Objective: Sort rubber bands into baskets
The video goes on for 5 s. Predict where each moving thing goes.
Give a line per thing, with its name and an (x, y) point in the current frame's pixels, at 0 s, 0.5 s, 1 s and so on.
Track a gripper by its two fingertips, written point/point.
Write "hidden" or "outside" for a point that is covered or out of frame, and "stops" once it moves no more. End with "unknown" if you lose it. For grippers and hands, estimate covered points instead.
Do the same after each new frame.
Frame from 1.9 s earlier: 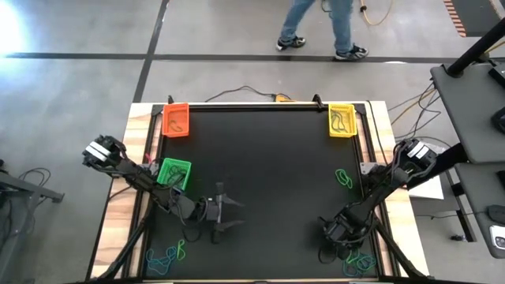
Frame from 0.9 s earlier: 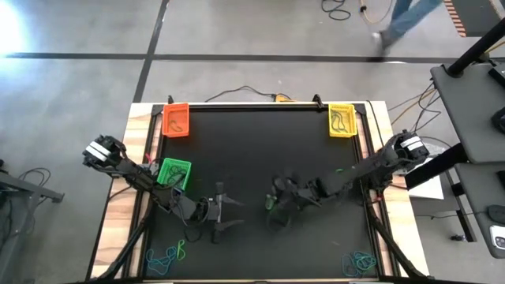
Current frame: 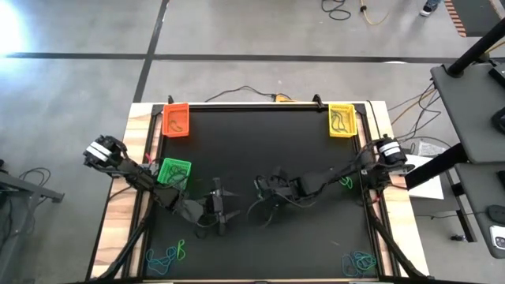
green rubber band: (259, 188) (259, 188) (259, 188) hidden hidden hidden (179, 126) (179, 125) hidden (181, 121) (181, 121)
left gripper: (239, 195)/(240, 211) (249, 191)/(253, 203) (246, 182)/(251, 190) (224, 164)/(228, 170) (201, 146)/(204, 149) (182, 127)/(184, 129) (178, 124)/(181, 126) (175, 124)/(184, 128) (184, 128)/(194, 134) (222, 162)/(220, 174) (232, 170)/(231, 180)
right gripper: (260, 195)/(256, 181) (267, 206)/(264, 194) (272, 216)/(270, 205) (275, 225)/(273, 214) (278, 233)/(277, 222) (280, 238)/(279, 227) (280, 238)/(279, 227) (283, 238)/(282, 226) (301, 226)/(302, 212) (317, 180)/(318, 164) (325, 177)/(329, 166)

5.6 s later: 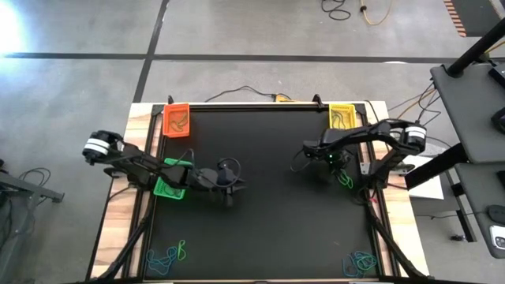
green rubber band: (342, 177) (341, 176) (341, 176) (329, 172) (320, 170) hidden (266, 169) stops
left gripper: (244, 181)/(244, 188) (245, 181)/(245, 188) (245, 181)/(245, 188) (245, 181)/(245, 188) (242, 180)/(242, 187) (235, 178)/(235, 185) (235, 178)/(235, 185) (242, 179)/(242, 185) (251, 176)/(252, 181) (261, 172)/(261, 177) (262, 168)/(263, 172)
right gripper: (334, 174)/(342, 168) (335, 174)/(341, 169) (337, 173)/(339, 170) (326, 169)/(328, 167) (309, 166)/(310, 164) (277, 167)/(278, 164) (266, 170)/(267, 165) (267, 178)/(268, 168) (274, 192)/(274, 181) (281, 207)/(281, 194) (284, 212)/(283, 199)

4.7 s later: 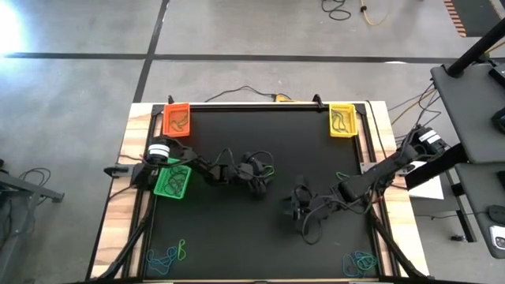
green rubber band: (267, 170) (264, 166) hidden hidden hidden (178, 124) (177, 124) hidden hidden (178, 124) (178, 124)
left gripper: (264, 171)/(265, 175) (261, 166)/(262, 170) (227, 148)/(229, 151) (198, 133)/(200, 134) (186, 126)/(189, 128) (178, 122)/(181, 123) (174, 121)/(182, 124) (176, 131)/(185, 138) (176, 177)/(184, 180) (173, 239)/(184, 235) (177, 253)/(186, 250)
right gripper: (284, 212)/(283, 200) (283, 211)/(282, 199) (285, 217)/(285, 204) (287, 221)/(288, 208) (289, 222)/(289, 209) (292, 226)/(292, 213) (295, 230)/(295, 216) (294, 225)/(295, 212) (291, 219)/(293, 206) (289, 217)/(292, 204) (289, 214)/(291, 201)

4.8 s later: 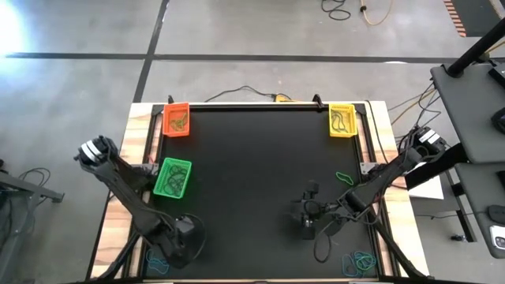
left gripper: (175, 254)/(186, 250) (179, 252)/(187, 249) (183, 250)/(187, 248) (189, 236)/(191, 235) (206, 173)/(207, 175) (193, 131)/(195, 133) (180, 121)/(182, 122) (178, 122)/(182, 125) (176, 122)/(184, 127) (184, 126)/(193, 131) (193, 152)/(196, 160)
right gripper: (289, 214)/(291, 201) (289, 214)/(291, 201) (288, 213)/(291, 201) (288, 213)/(290, 201) (286, 214)/(288, 202) (285, 218)/(287, 206) (283, 219)/(285, 208) (281, 218)/(283, 207) stops

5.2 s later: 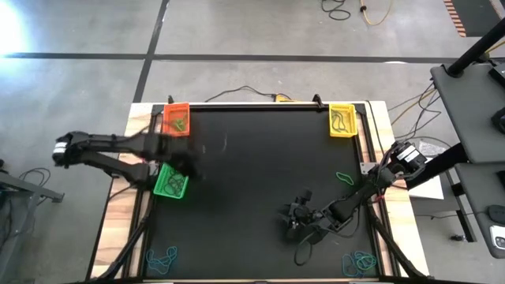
blue rubber band: (168, 256) (168, 256) hidden hidden hidden hidden (237, 197) (257, 160) (266, 161) stops
blue rubber band: (158, 262) (158, 262) (158, 262) (158, 262) (158, 263) (166, 259) (214, 232) (225, 226) stops
left gripper: (195, 168)/(195, 177) (170, 240)/(181, 236) (165, 256)/(175, 252) (166, 259)/(175, 255) (168, 259)/(172, 257) (178, 251)/(180, 250) (225, 204)/(226, 205) (253, 151)/(254, 154) (263, 156)/(263, 159) (255, 177)/(253, 182) (243, 198)/(238, 206)
right gripper: (278, 215)/(281, 205) (278, 215)/(281, 205) (277, 214)/(281, 204) (276, 213)/(281, 204) (276, 212)/(281, 204) (276, 212)/(281, 203) (276, 211)/(282, 202) (291, 206)/(295, 195) (293, 208)/(298, 197) (285, 197)/(289, 186) (276, 184)/(278, 173)

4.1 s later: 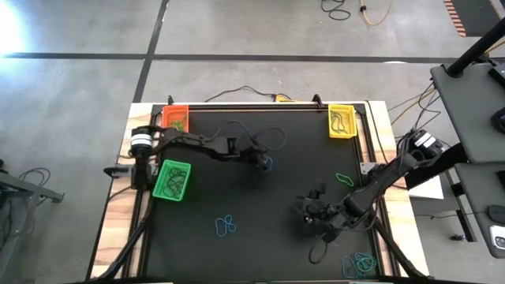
blue rubber band: (267, 163) (268, 163) (268, 163) (269, 162) (270, 162) (274, 162) (280, 163) hidden hidden hidden hidden
left gripper: (264, 159)/(264, 163) (252, 181)/(250, 186) (240, 203)/(235, 210) (230, 221)/(223, 230) stops
right gripper: (293, 208)/(297, 197) (283, 195)/(287, 184) (274, 181)/(276, 170) (267, 169)/(268, 159) (269, 166)/(269, 160) (274, 164)/(274, 161) (289, 161)/(289, 159) (320, 146)/(320, 144) (335, 125)/(337, 122) (334, 126)/(339, 120) (330, 126)/(337, 119)

